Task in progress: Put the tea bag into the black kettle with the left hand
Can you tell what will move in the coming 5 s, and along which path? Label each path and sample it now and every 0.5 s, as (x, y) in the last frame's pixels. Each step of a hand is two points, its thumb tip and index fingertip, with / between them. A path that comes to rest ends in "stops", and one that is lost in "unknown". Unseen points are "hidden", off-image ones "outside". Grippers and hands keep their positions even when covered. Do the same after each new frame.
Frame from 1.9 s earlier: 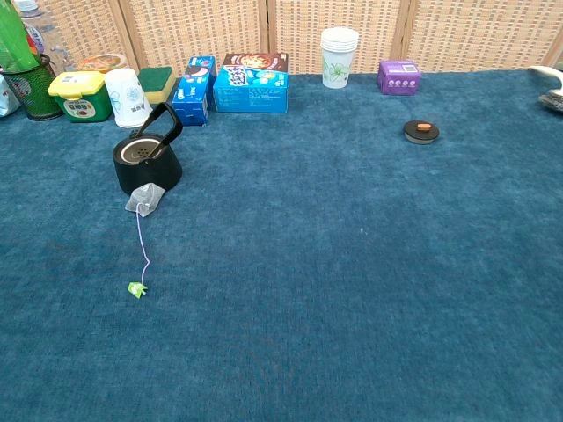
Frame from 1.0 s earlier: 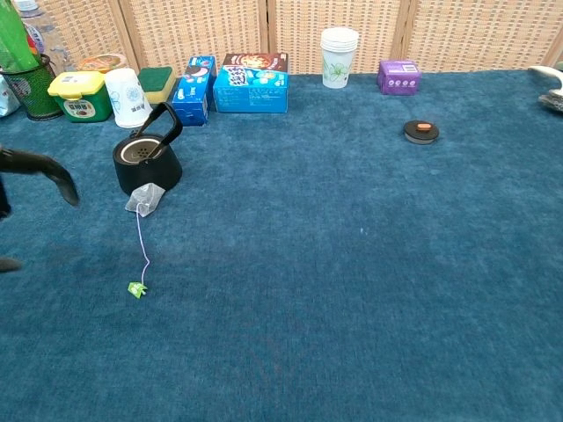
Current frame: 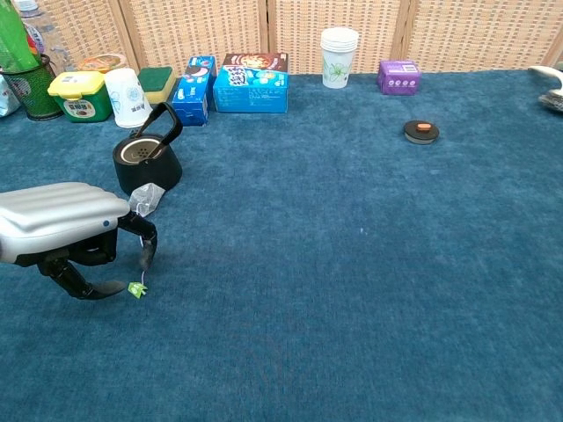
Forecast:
tea bag with string and tag: (145, 200) (145, 200) (145, 200) (145, 200) (145, 200) (145, 200) (146, 200) (156, 214) (141, 173) (141, 174) (122, 169)
left robot hand: (124, 286)/(144, 269) (130, 289)/(143, 279) (133, 291)/(144, 283) (137, 292)/(142, 285) (137, 291)/(139, 286) (136, 285)/(137, 280) (138, 220)/(140, 215) (121, 114)/(122, 107) (99, 70)/(96, 63) (77, 40)/(71, 34) (79, 43)/(76, 38)

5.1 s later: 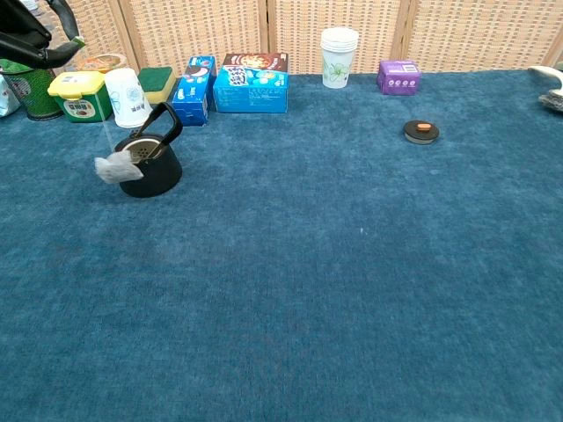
tea bag with string and tag: (118, 168) (123, 144) (128, 139) (134, 141) (135, 141) (137, 142) (141, 145) stops
left robot hand: (80, 44)/(77, 39) (81, 18)/(76, 13) (91, 38)/(87, 33) (111, 68)/(108, 63) (128, 90)/(124, 85) (134, 130)/(139, 111) (108, 173)/(141, 96) (53, 151)/(98, 87) (11, 129)/(74, 126) (31, 134)/(87, 136) (71, 138)/(118, 139)

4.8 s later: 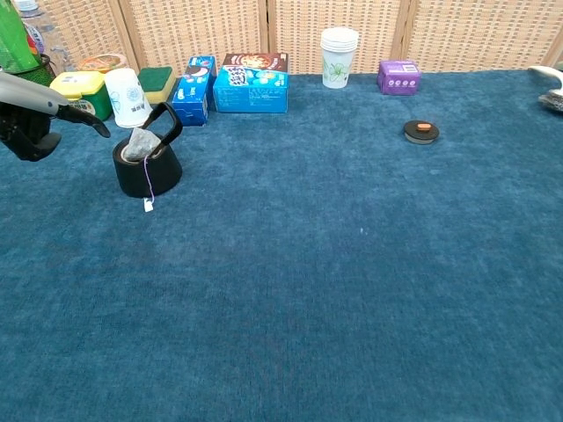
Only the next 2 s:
tea bag with string and tag: (141, 145) (142, 147) (143, 155) stops
left robot hand: (60, 135)/(109, 136) (88, 143)/(130, 142) (100, 148)/(142, 149) (91, 132)/(138, 130) (35, 104)/(75, 78)

